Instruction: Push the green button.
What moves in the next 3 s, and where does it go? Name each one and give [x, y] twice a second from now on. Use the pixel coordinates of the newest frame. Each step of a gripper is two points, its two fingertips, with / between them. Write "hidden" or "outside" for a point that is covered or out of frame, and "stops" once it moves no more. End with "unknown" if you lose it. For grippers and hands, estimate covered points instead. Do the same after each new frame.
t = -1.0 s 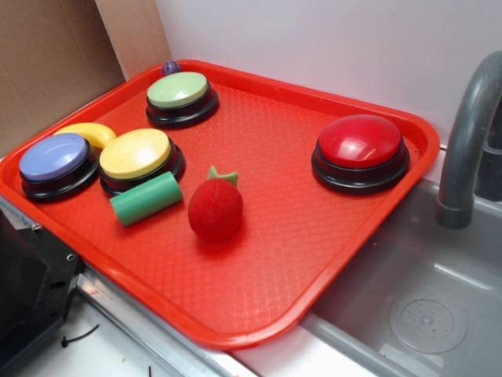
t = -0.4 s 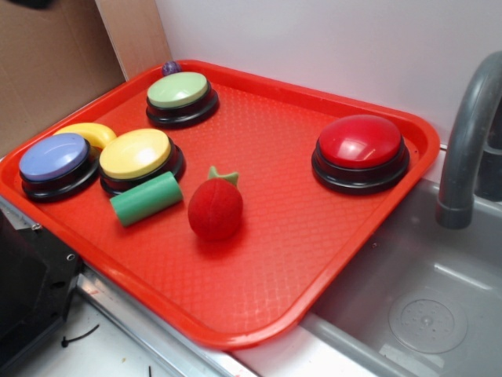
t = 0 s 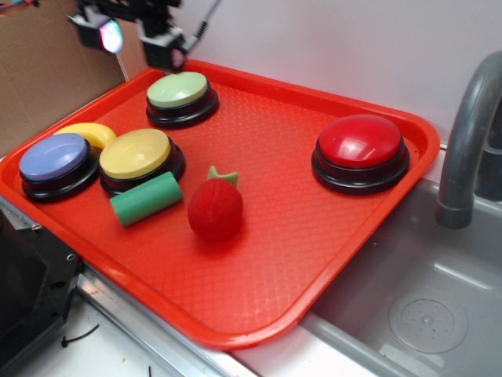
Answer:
robot's right gripper: [112, 54]/[164, 67] [145, 78]/[189, 91] [152, 84]/[192, 95] [156, 79]/[196, 91] [140, 65]/[183, 76] [132, 53]/[175, 63] [130, 36]/[175, 46]

